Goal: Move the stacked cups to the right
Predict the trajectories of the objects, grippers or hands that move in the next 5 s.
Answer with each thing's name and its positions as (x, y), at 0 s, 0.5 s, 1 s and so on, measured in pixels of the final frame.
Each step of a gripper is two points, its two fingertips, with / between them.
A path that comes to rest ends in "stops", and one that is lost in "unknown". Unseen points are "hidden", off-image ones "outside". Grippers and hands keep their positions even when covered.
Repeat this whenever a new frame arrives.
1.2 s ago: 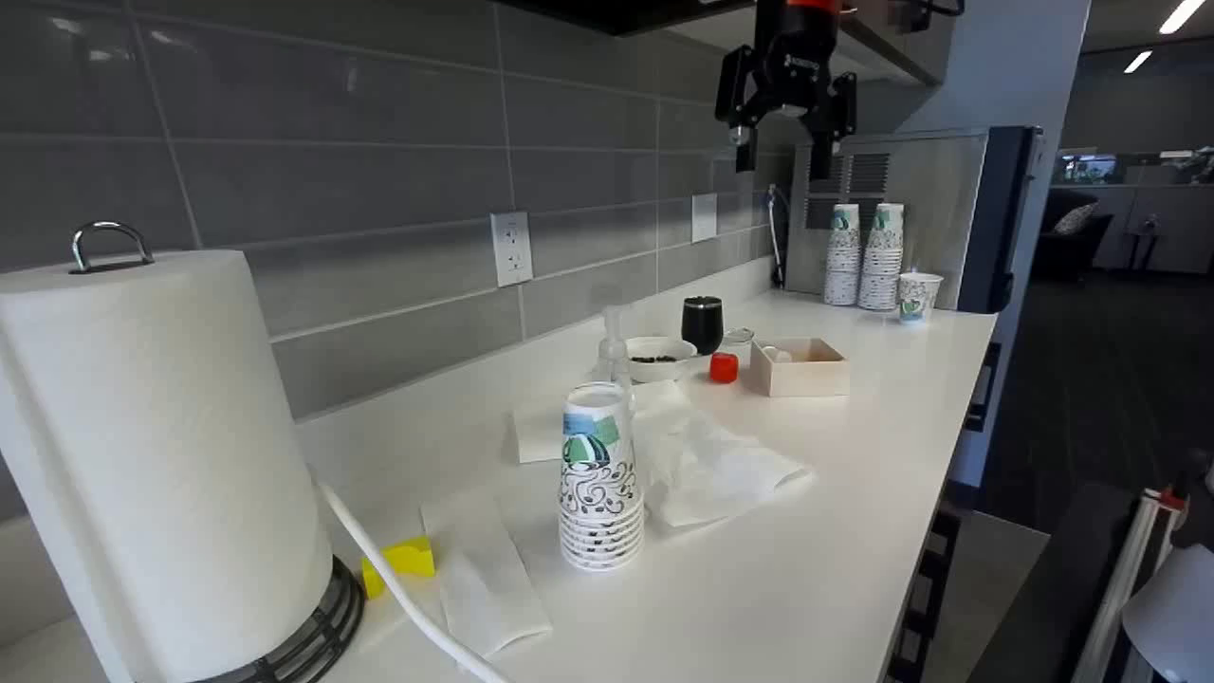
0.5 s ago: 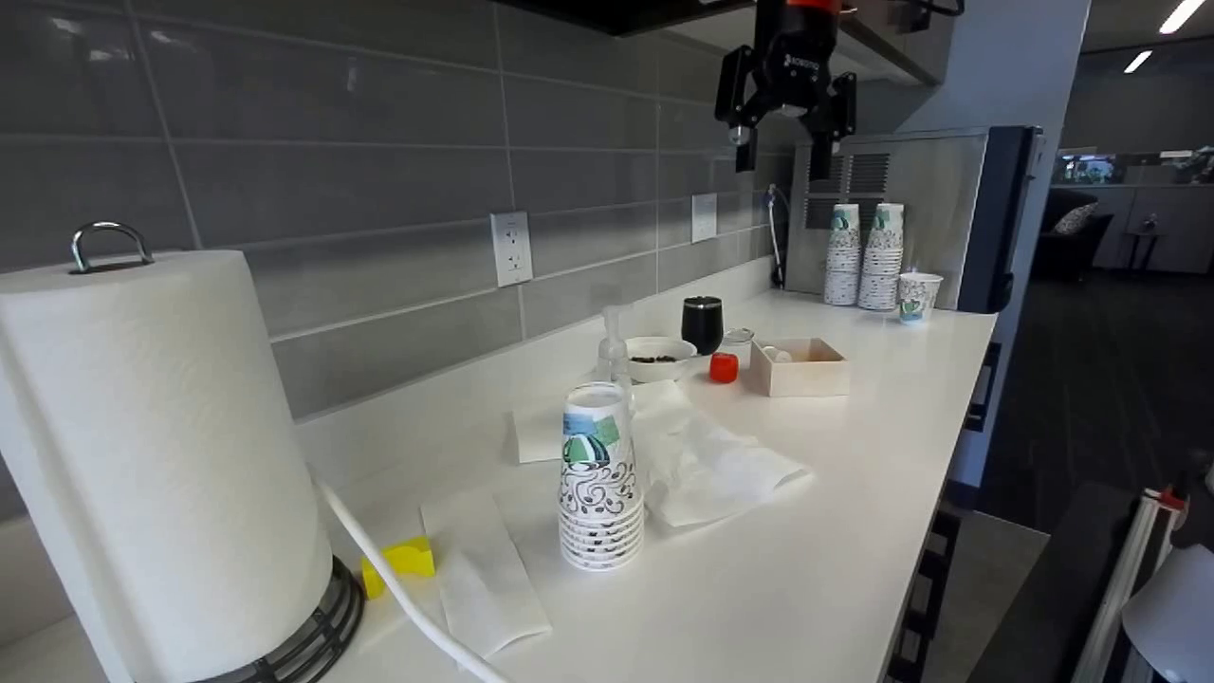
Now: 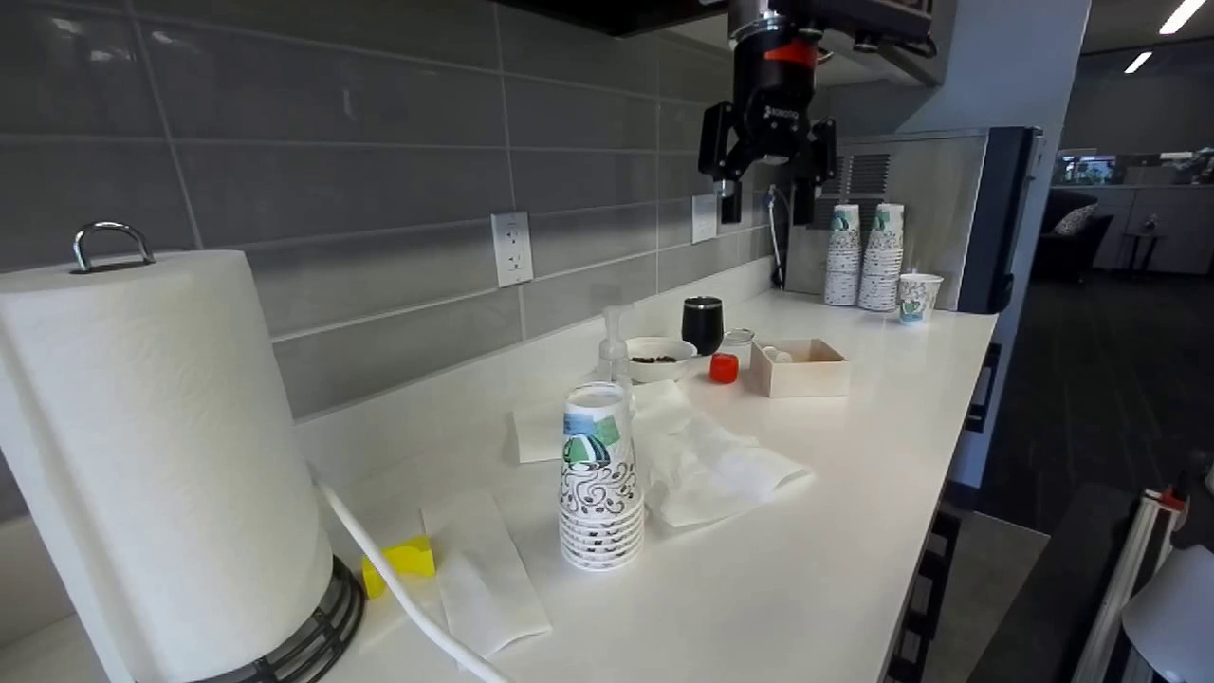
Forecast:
stack of patterned paper cups: (599, 480) (599, 480) (599, 480) (599, 480) (599, 480) (599, 480) (599, 480) (599, 480) (597, 480) (598, 467) (601, 445)
gripper: (798, 227)/(732, 225) (731, 286)/(668, 288) (661, 334)/(601, 341) (619, 368)/(557, 383) (629, 382)/(567, 405) (637, 394)/(575, 421) (641, 409)/(579, 439) (629, 421)/(569, 455) (619, 433)/(572, 463) (616, 432)/(571, 461) (623, 403)/(577, 423)

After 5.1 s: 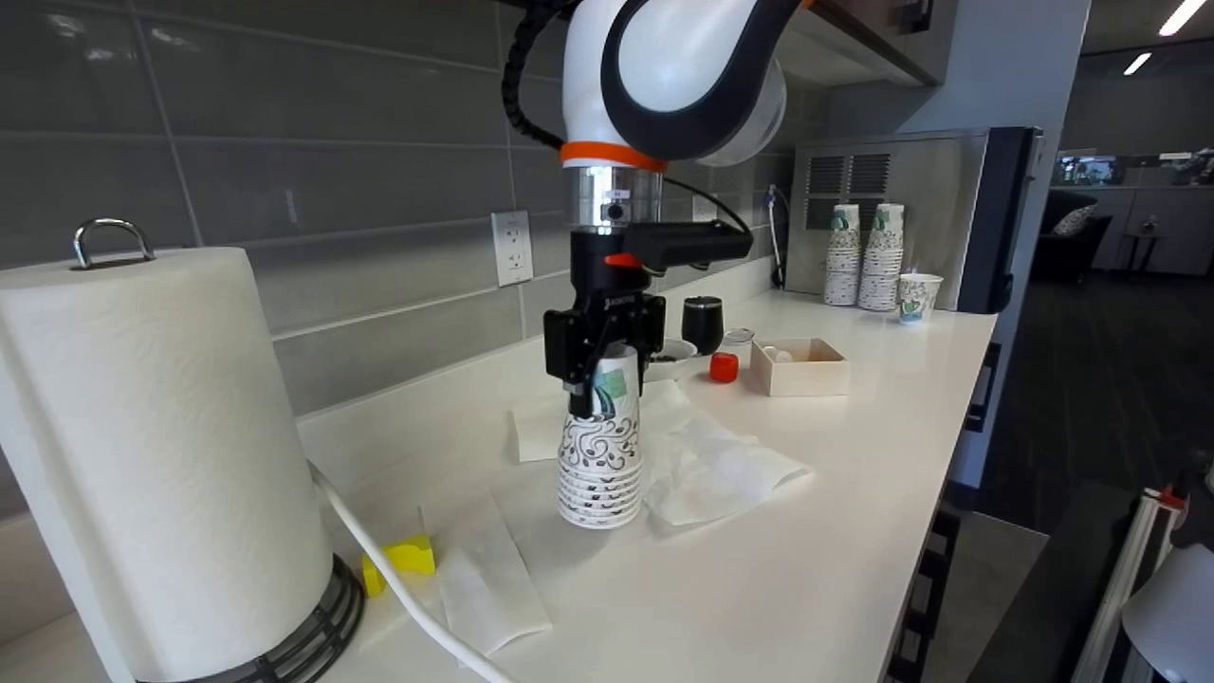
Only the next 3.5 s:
stack of patterned paper cups: (601, 442) (686, 400) (755, 363) (815, 337) (832, 352) (825, 364) (829, 375) (829, 376)
gripper: (629, 395)/(583, 414) (715, 357)/(667, 371) (804, 322)/(750, 325) (851, 312)/(795, 310) (869, 334)/(813, 329) (856, 348)/(806, 340) (871, 356)/(807, 346) (870, 343)/(805, 336)

